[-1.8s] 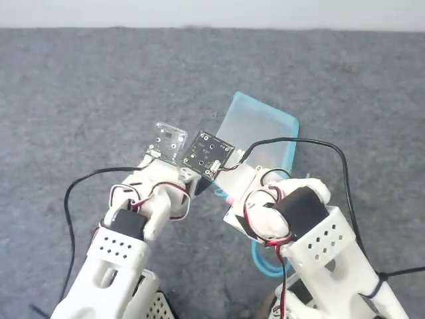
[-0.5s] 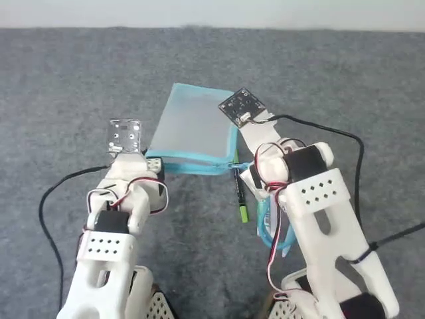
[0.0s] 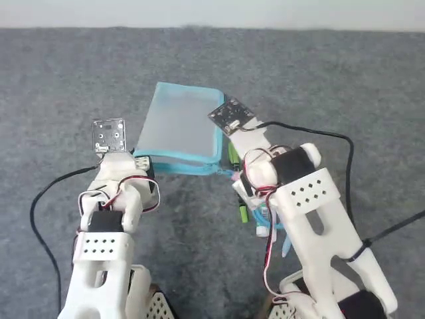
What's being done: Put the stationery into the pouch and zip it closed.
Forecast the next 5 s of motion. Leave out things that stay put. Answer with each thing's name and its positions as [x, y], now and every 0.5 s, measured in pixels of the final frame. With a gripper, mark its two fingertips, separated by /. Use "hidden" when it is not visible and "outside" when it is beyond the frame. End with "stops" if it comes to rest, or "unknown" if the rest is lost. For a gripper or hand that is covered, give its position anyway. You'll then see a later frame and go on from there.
translucent mesh pouch with blue trim: [181, 130] [156, 128] [144, 128] [144, 128] [144, 128] [144, 128] [144, 128] [163, 122] [187, 124] stops
light blue pen: [294, 220] [294, 220] [294, 220] [291, 214] [288, 203] [289, 186] [290, 170] [291, 163] [282, 152] [249, 191] [236, 184]
left gripper: [133, 153]/[137, 154] [112, 155]/[116, 155] [102, 156]/[106, 156] [102, 156]/[106, 156] [102, 156]/[106, 156] [102, 156]/[106, 156] [102, 156]/[106, 156] [127, 154]/[131, 154] [144, 153]/[148, 154] stops
right gripper: [237, 173]/[247, 168] [264, 166]/[277, 163] [279, 183]/[292, 180] [284, 188]/[297, 186] [283, 181]/[292, 180] [284, 175]/[293, 174] [286, 169]/[294, 169] [288, 164]/[295, 163] [282, 159]/[290, 156] [246, 193]/[251, 188] [232, 185]/[237, 180]

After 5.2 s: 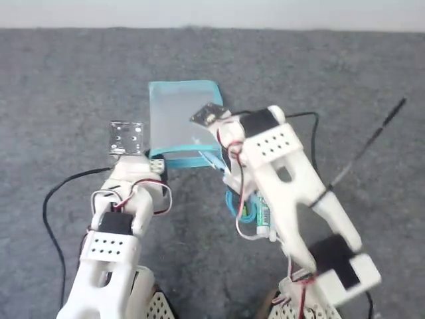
translucent mesh pouch with blue trim: [188, 124] [198, 124] [193, 122] [187, 124] [173, 124] [168, 121] [171, 126] [166, 127] [162, 128] [162, 126] [168, 125]
light blue pen: [229, 175] [217, 140] hidden [199, 146] [187, 144] [183, 140] [187, 150] [181, 148] [177, 146] [177, 144] [184, 142]
cream white pen: [273, 199] [273, 199] [273, 199] [273, 199] [273, 199] [273, 199] [273, 199] [272, 200] [277, 201] [272, 187] [261, 181]
left gripper: [147, 153]/[151, 154] [169, 156]/[173, 157] [164, 155]/[168, 156] [143, 152]/[147, 153] [133, 153]/[137, 153] [132, 150]/[136, 151] [131, 149]/[135, 149] [124, 149]/[128, 149] [120, 149]/[124, 149] [119, 147]/[123, 147] [126, 147]/[130, 147]
right gripper: [225, 176]/[230, 171] [213, 141]/[219, 136] [207, 136]/[217, 130] [217, 135]/[229, 129] [260, 158]/[274, 155] [263, 188]/[276, 184] [264, 192]/[277, 189] [265, 195]/[277, 192] [271, 199]/[279, 197] [268, 187]/[276, 184] [259, 183]/[265, 179]

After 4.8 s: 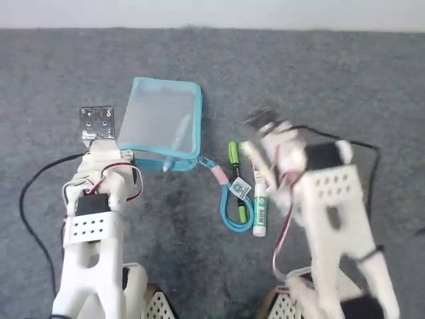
translucent mesh pouch with blue trim: [161, 125] [179, 124] [194, 123] [200, 123] [206, 125] [200, 119] [196, 112] [197, 115] stops
light blue pen: [177, 143] [196, 142] [212, 140] [212, 133] [208, 130] hidden hidden [171, 118] [174, 116] [178, 114] [178, 114]
cream white pen: [270, 178] [249, 185] [235, 189] [244, 179] [228, 167] [219, 143] [203, 123] [179, 114] [182, 112] [189, 108] [189, 108]
left gripper: [118, 146]/[122, 146] [138, 148]/[142, 148] [156, 149]/[160, 150] [163, 151]/[167, 152] [168, 152]/[172, 153] [167, 151]/[171, 152] [169, 151]/[173, 152] [167, 150]/[171, 152] stops
right gripper: [267, 180]/[274, 176] [247, 188]/[253, 184] [234, 192]/[239, 187] [238, 179]/[243, 174] [223, 166]/[228, 161] [215, 142]/[222, 138] [213, 128]/[226, 125] [216, 132]/[230, 128] [236, 112]/[250, 108] [236, 163]/[250, 156] [235, 167]/[247, 162]

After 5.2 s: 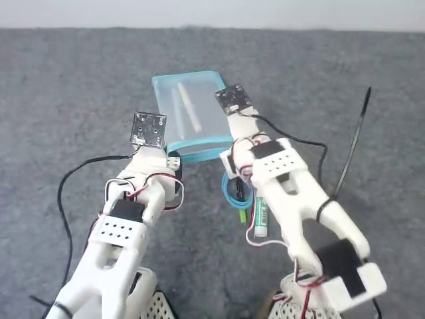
small pink box: hidden [267, 168] [267, 168] [267, 168] [268, 169] [268, 169] [268, 170] [272, 171] [277, 170] [290, 175] hidden
right gripper: [234, 166]/[246, 161] [261, 137]/[272, 134] [282, 126]/[294, 124] [276, 137]/[289, 136] [270, 149]/[284, 148] [264, 160]/[279, 159] [272, 162]/[286, 159] [274, 164]/[287, 162] [274, 166]/[286, 165] [282, 170]/[294, 168] [286, 175]/[297, 173]

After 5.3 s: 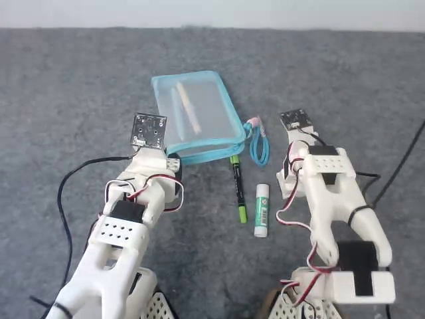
small pink box: hidden hidden [268, 172] [231, 170] hidden hidden hidden [193, 126] stops
green and white glue stick: [262, 210] [262, 210] [262, 210] [262, 210] [262, 210] [262, 210] [262, 210] [263, 210] [267, 210] [271, 209] [303, 168]
right gripper: [288, 178]/[298, 175] [279, 180]/[289, 176] [269, 182]/[279, 177] [234, 180]/[242, 173] [219, 156]/[227, 150] [210, 140]/[220, 134] [215, 134]/[229, 129] [232, 145]/[246, 140] [245, 173]/[261, 168] [259, 201]/[275, 196] [296, 159]/[311, 158]

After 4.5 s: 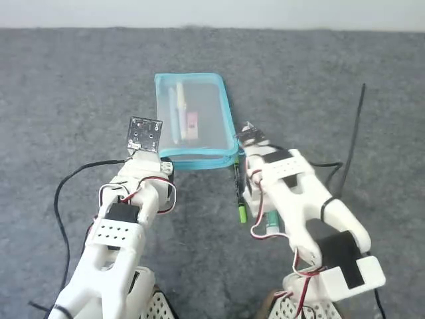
green and white glue stick: [271, 209] [303, 168] [297, 175] [295, 178] [287, 172] [262, 165] [225, 172] [218, 153] [214, 151] [211, 154] [207, 151]
left gripper: [159, 153]/[163, 154] [159, 153]/[163, 154] [159, 153]/[163, 154] [159, 153]/[163, 154] [159, 153]/[163, 154] [159, 153]/[163, 154] [159, 153]/[163, 154] [168, 156]/[172, 157] [171, 156]/[175, 158] [169, 155]/[173, 157] [167, 155]/[171, 157]
right gripper: [259, 201]/[275, 196] [296, 159]/[311, 158] [289, 164]/[305, 162] [287, 176]/[301, 174] [281, 175]/[294, 172] [257, 172]/[269, 166] [221, 177]/[231, 169] [213, 155]/[223, 148] [213, 146]/[225, 140] [214, 142]/[228, 136] [203, 144]/[216, 137]

